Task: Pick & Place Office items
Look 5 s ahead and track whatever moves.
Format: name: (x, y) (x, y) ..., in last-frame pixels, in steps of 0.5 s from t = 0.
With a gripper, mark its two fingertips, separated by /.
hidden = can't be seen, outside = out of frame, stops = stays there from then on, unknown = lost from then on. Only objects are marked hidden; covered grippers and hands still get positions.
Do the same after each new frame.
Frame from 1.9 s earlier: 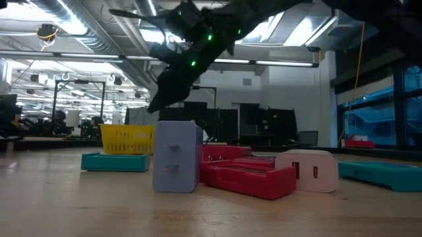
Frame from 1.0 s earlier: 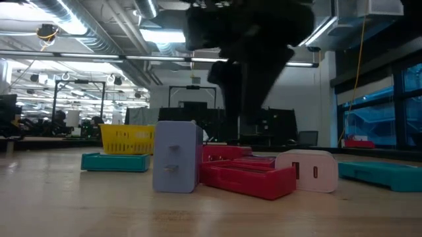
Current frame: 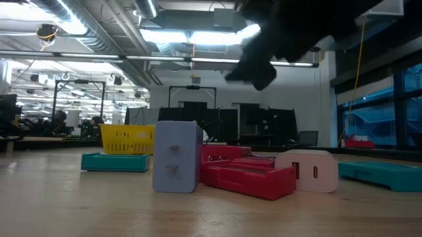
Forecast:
robot's right gripper: (243, 47)/(225, 77) (282, 105)/(232, 97) (238, 104)/(210, 101) (282, 114)/(239, 123) (252, 94)/(214, 105) (253, 87)/(218, 104) (254, 104)/(220, 118) (266, 145)/(228, 146) (259, 125)/(224, 127) (251, 131)/(217, 133) (248, 138)/(214, 140)

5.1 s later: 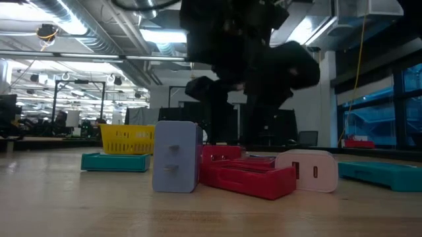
red wall charger: (220, 156) (213, 155) (209, 155) (203, 155) (200, 155) (200, 155) (199, 155) (197, 155) (194, 155) (195, 155) (191, 155)
robot's right gripper: (247, 144)/(213, 144) (239, 147)/(206, 147) (224, 127)/(192, 126) (236, 155)/(197, 145) (224, 140)/(184, 127) (224, 142)/(185, 131) (213, 149)/(175, 139) (210, 145)/(172, 135) (199, 133)/(160, 120) (224, 145)/(183, 136) (227, 156)/(184, 146)

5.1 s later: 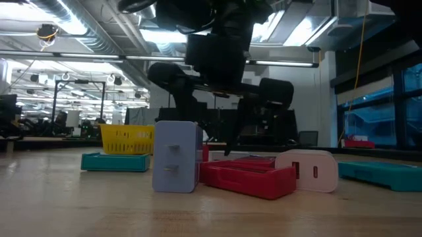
red wall charger: (190, 155) (195, 155) (198, 155) (200, 155) (200, 156) (186, 141) (151, 102) (141, 90) (150, 102) (148, 108) (142, 124)
robot's right gripper: (227, 157)/(184, 146) (238, 159)/(194, 147) (232, 131)/(189, 118) (224, 135)/(173, 121) (220, 166)/(173, 154) (209, 163)/(177, 155) (151, 107)/(137, 97) (145, 95)/(139, 88) (147, 102)/(144, 97) (149, 105)/(146, 100) (143, 87)/(139, 85)

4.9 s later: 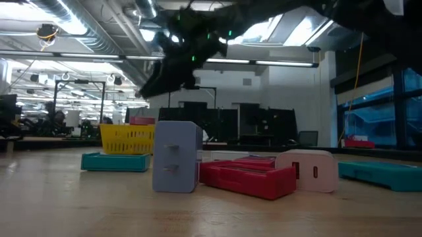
lavender wall charger: (177, 157) (177, 157) (177, 157) (177, 157) (177, 157) (175, 156) (164, 155) (158, 154) stops
robot's left gripper: outside outside outside outside outside outside outside outside (159, 98)/(116, 113) (186, 119)/(138, 135) (188, 129)/(137, 142)
robot's right gripper: (142, 96)/(140, 92) (206, 52)/(189, 71) (236, 36)/(200, 52) (266, 107)/(201, 94) (228, 112)/(154, 84) (202, 134)/(134, 103) (168, 78)/(120, 50) outside outside outside outside

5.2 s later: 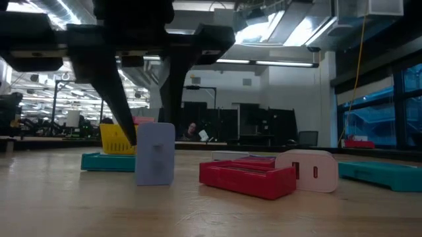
lavender wall charger: (155, 154) (198, 117) (158, 92) (138, 118) (136, 121) stops
pink wall charger: (307, 171) (307, 171) (307, 171) (307, 171) (307, 171) (307, 171) (307, 171) (308, 171) (314, 170) (321, 170) (315, 164)
red plastic case: (247, 180) (247, 180) (247, 180) (247, 180) (247, 180) (247, 180) (247, 180) (248, 179) (253, 175) (258, 172) (260, 169)
robot's left gripper: (174, 137)/(142, 144) (208, 103)/(196, 108) (156, 92)/(153, 94) (140, 110)/(137, 112) (148, 95)/(141, 101) (213, 70)/(201, 72) (282, 114)/(261, 130) (310, 102)/(297, 108) (319, 137)/(308, 153) (319, 168)/(307, 190) (321, 167)/(312, 184)

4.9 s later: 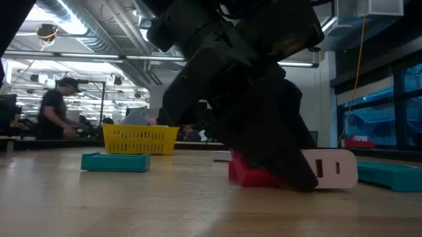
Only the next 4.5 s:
red wall charger: (145, 124) (145, 124) (145, 124) (145, 124) (145, 124) (142, 124) (138, 124) (134, 123) (129, 124) (124, 124)
lavender wall charger: (135, 122) (135, 122) (135, 122) (135, 122) (135, 122) (130, 123) (124, 125) (118, 127) (112, 127) (107, 128)
pink wall charger: (326, 169) (271, 142) (216, 115) (162, 88) (144, 101) (142, 108) (145, 113) (146, 116) (143, 115) (141, 113)
red plastic case: (262, 169) (254, 172) (246, 175) (238, 178) stops
yellow plastic basket: (140, 140) (140, 140) (140, 140) (140, 140) (140, 140) (135, 139) (129, 139) (123, 139) (117, 139) (112, 139)
robot's left gripper: (320, 168)/(311, 185) (280, 107)/(273, 117) (196, 121)/(186, 131) (158, 89)/(156, 92) (133, 105)/(131, 108) (152, 106)/(151, 106) (147, 120)/(146, 123) (143, 115)/(142, 119) (138, 117)/(135, 121) (141, 110)/(139, 114)

